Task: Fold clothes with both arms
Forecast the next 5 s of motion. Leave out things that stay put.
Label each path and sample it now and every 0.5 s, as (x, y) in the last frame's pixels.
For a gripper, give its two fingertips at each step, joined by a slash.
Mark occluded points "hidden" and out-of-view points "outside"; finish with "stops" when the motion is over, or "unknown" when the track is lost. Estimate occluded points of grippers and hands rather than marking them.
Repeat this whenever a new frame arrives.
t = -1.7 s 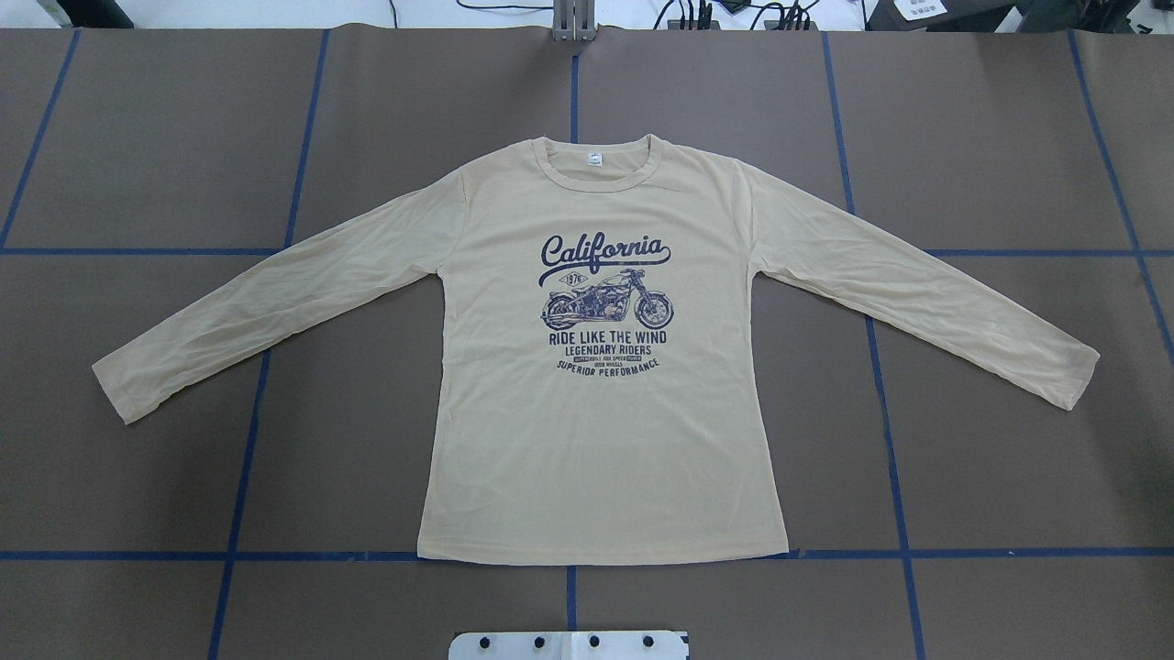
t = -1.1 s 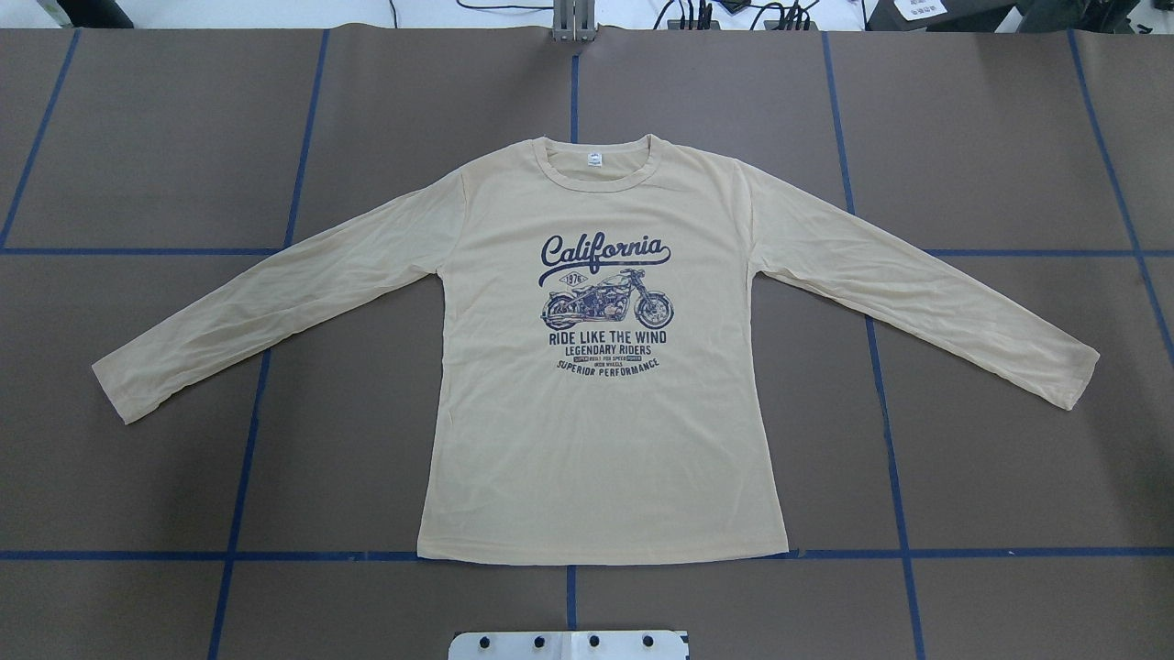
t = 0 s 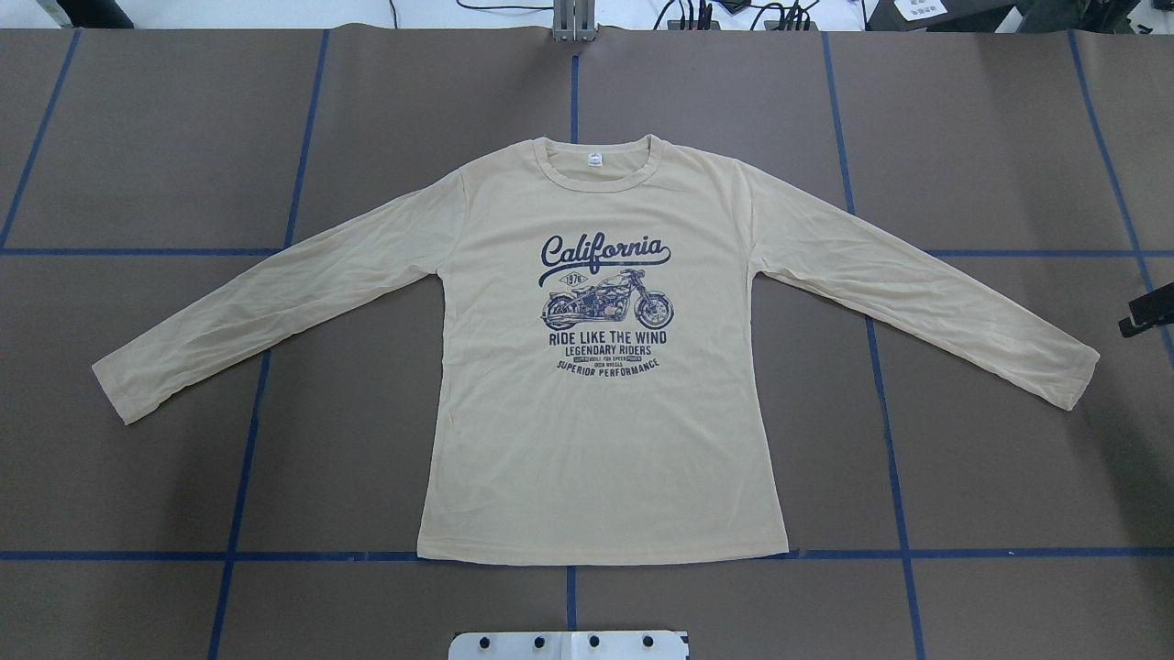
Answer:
cream long-sleeve printed shirt: (591, 341) (591, 341) (591, 341) (591, 341) (591, 341) (591, 341) (591, 341) (590, 341) (575, 339) (560, 341) (550, 343)
robot's right gripper: (1127, 329)/outside (1096, 345)/(1156, 348) (1084, 349)/(1139, 354) (1063, 339)/(1120, 346) (1063, 345)/(1117, 352) (1074, 352)/(1114, 358) (1087, 356)/(1088, 356) (1051, 309)/(1053, 309) (893, 237)/(894, 238) (724, 182)/(726, 182) (570, 152)/(572, 153)

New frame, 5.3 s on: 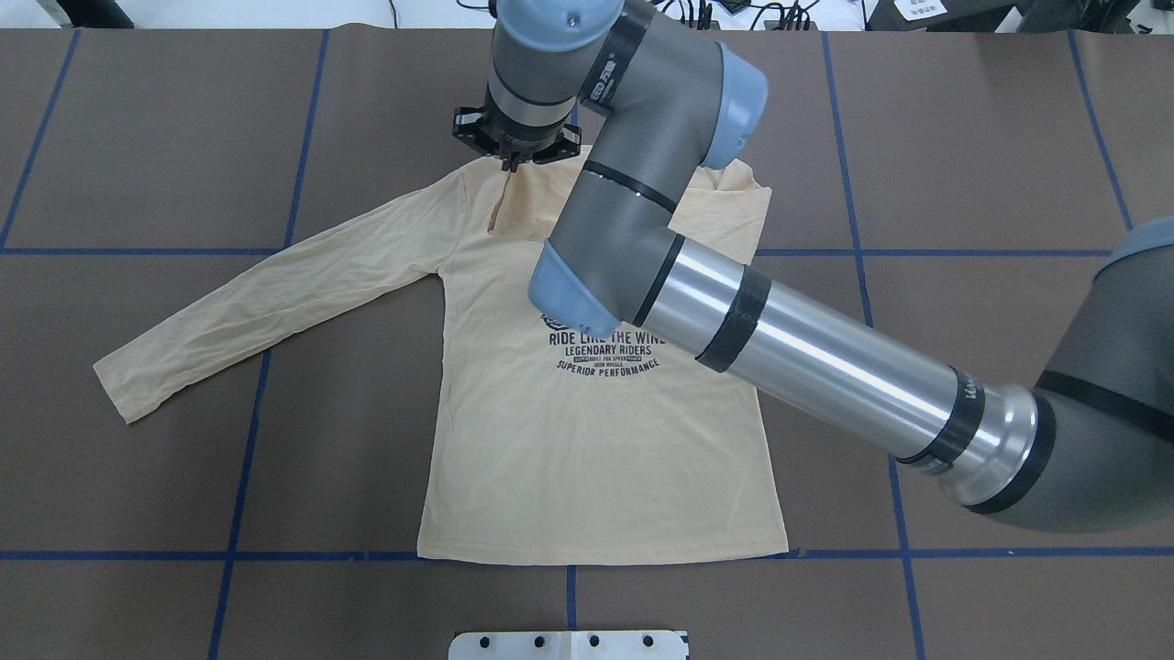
robot's left gripper: outside outside outside outside outside outside outside outside (12, 281)/(73, 291) (41, 311)/(92, 320) (62, 333)/(104, 341)
robot's right gripper: (511, 166)/(513, 166) (470, 204)/(472, 205) (446, 216)/(448, 216) (438, 215)/(439, 215) (430, 225)/(432, 225) (424, 227)/(425, 227) (400, 226)/(431, 225) (381, 219)/(453, 219) (501, 205)/(573, 215) (657, 215)/(728, 225) (736, 213)/(806, 224)

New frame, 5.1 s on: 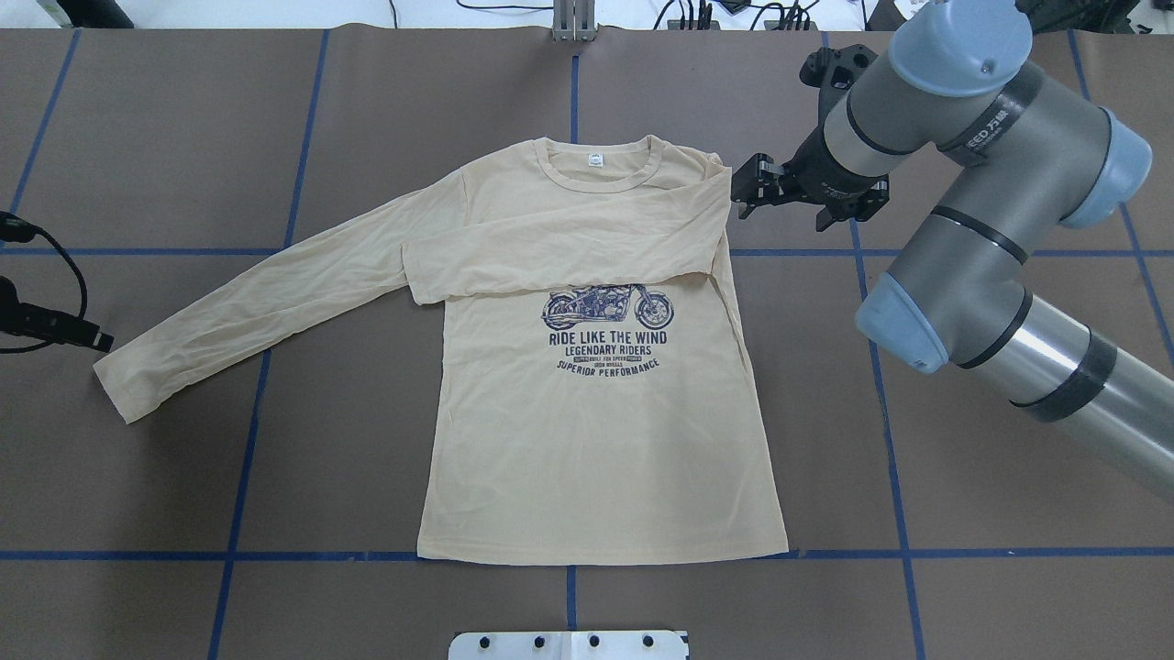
cream long-sleeve printed shirt: (543, 348) (543, 348) (543, 348) (543, 348) (547, 348) (557, 347) (569, 347) (585, 351) (593, 354) stops
robot's left gripper: (67, 337)/(109, 345) (87, 353)/(121, 361) (93, 359)/(113, 364) (94, 363)/(108, 365) (114, 352)/(114, 352) (210, 251)/(211, 251) (410, 198)/(411, 198) (571, 202)/(571, 202) (656, 234)/(656, 234) (687, 236)/(687, 236) (712, 219)/(712, 219)
robot's right gripper: (742, 214)/(813, 224) (749, 210)/(819, 221) (748, 208)/(819, 219) (748, 208)/(819, 219) (751, 202)/(823, 213) (787, 195)/(859, 209) (808, 196)/(880, 209) (817, 195)/(889, 208) (817, 195)/(889, 208) (819, 193)/(892, 207) (873, 181)/(947, 192)

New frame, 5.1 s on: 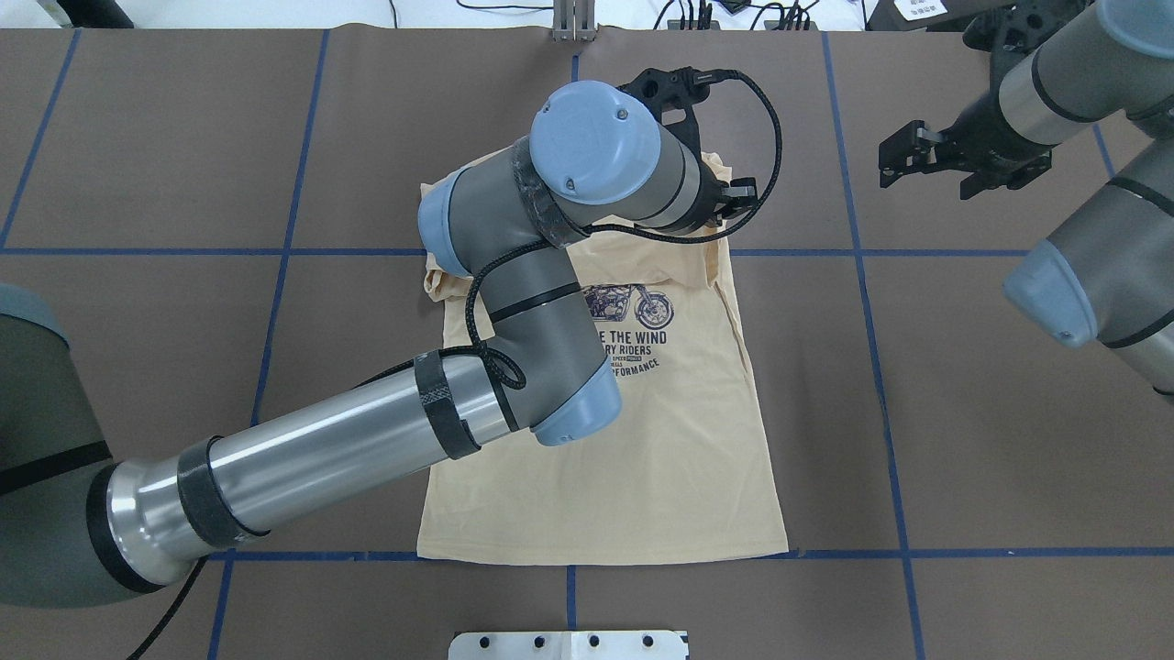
robot's left gripper: (715, 218)/(715, 218) (726, 213)/(727, 213) (738, 207)/(738, 207) (705, 193)/(754, 181) (577, 193)/(647, 178) (425, 220)/(499, 222) (348, 248)/(422, 255) (344, 252)/(420, 253) (346, 256)/(422, 256) stops
robot's right gripper: (884, 181)/(958, 191) (910, 181)/(984, 191) (919, 182)/(993, 192) (924, 189)/(998, 199) (872, 220)/(945, 241) (789, 299)/(855, 340) (779, 396)/(837, 447) (762, 477)/(812, 528) (765, 511)/(816, 560) (759, 522)/(808, 569) (759, 528)/(806, 571)

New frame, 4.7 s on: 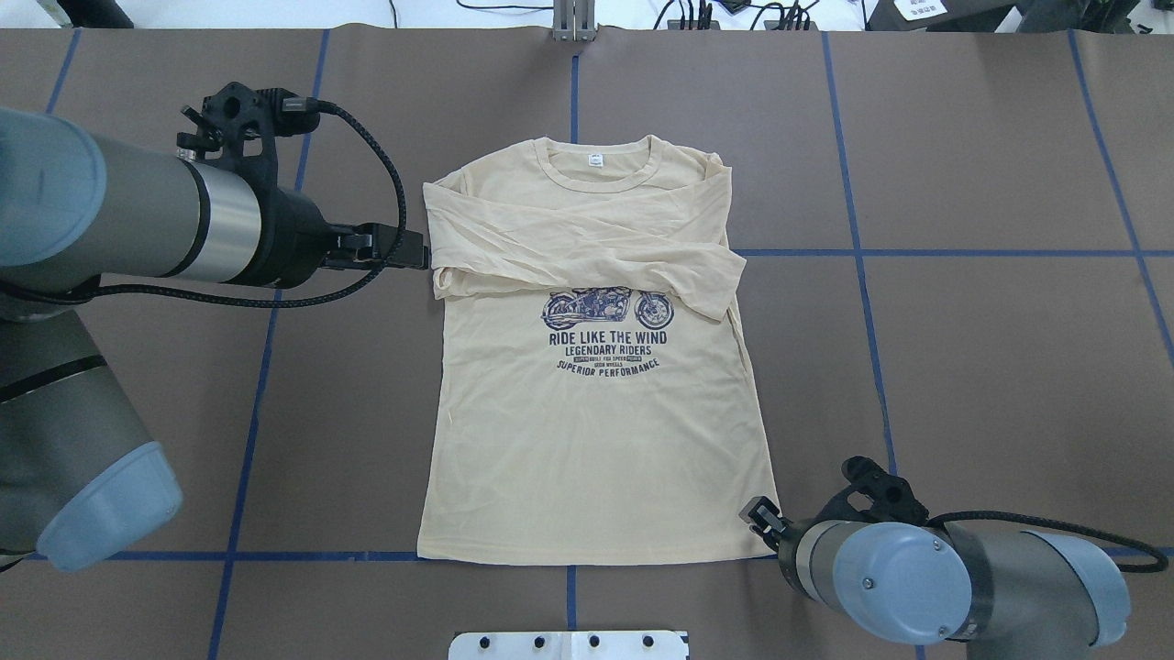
robot's left gripper: (347, 258)/(423, 258) (353, 262)/(429, 263) (352, 265)/(428, 267) (350, 263)/(427, 265) (349, 263)/(426, 264) (349, 263)/(425, 264) (354, 272)/(430, 268) (354, 382)/(430, 365) (366, 475)/(426, 455) (377, 514)/(439, 487) (406, 558)/(460, 530)
robot's right gripper: (759, 525)/(807, 570) (762, 532)/(801, 568) (769, 540)/(790, 559) (772, 541)/(786, 554) (780, 543)/(786, 550) (780, 546)/(782, 548) (782, 547)/(782, 547) (800, 554)/(800, 554) (806, 559)/(806, 559) (827, 529)/(827, 529) (832, 524)/(832, 524)

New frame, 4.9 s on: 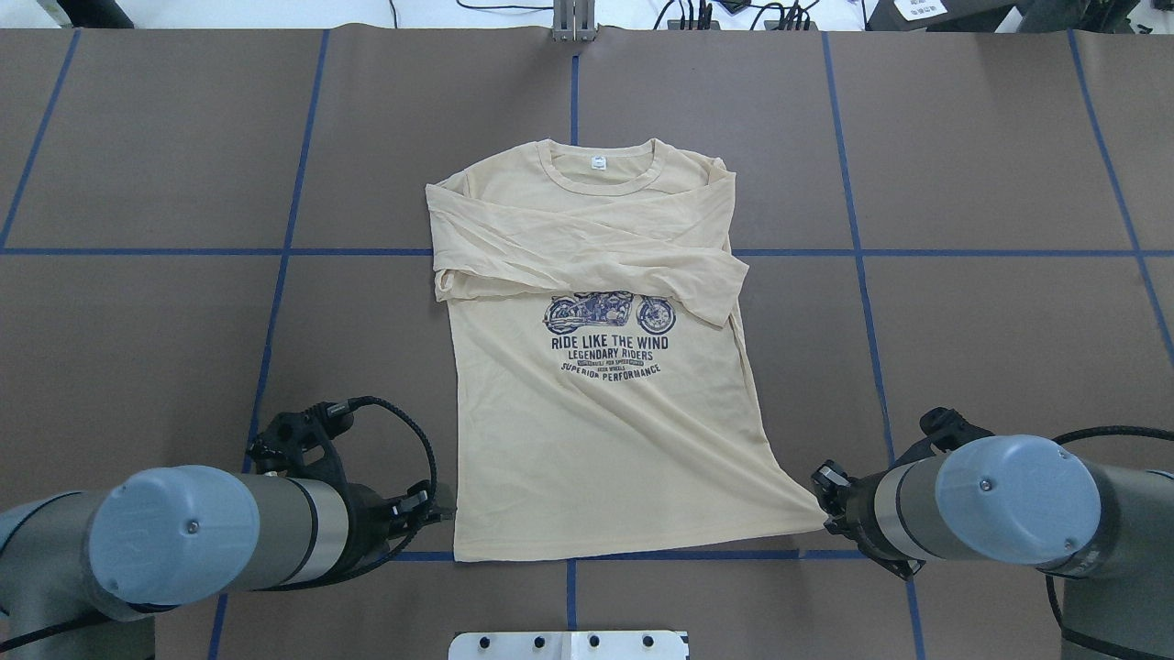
cream long-sleeve printed shirt: (604, 356) (604, 356) (604, 356) (604, 356) (604, 356) (604, 356) (604, 356) (604, 357) (610, 392) (614, 402) (613, 375)
robot's left gripper: (393, 545)/(450, 517) (444, 562)/(489, 535) (444, 559)/(486, 534) (442, 559)/(481, 536) (441, 560)/(479, 537) (443, 559)/(479, 538) (449, 556)/(473, 542) (460, 550)/(461, 549) (438, 572)/(439, 571) (417, 585)/(418, 584) (407, 446)/(407, 445)
robot's right gripper: (833, 523)/(833, 523) (831, 526)/(831, 526) (830, 527)/(830, 527) (829, 530)/(829, 530) (829, 531)/(829, 531) (829, 531)/(829, 531) (828, 531)/(828, 531) (827, 532)/(827, 532) (825, 570)/(825, 570) (845, 616)/(845, 616) (820, 506)/(820, 506)

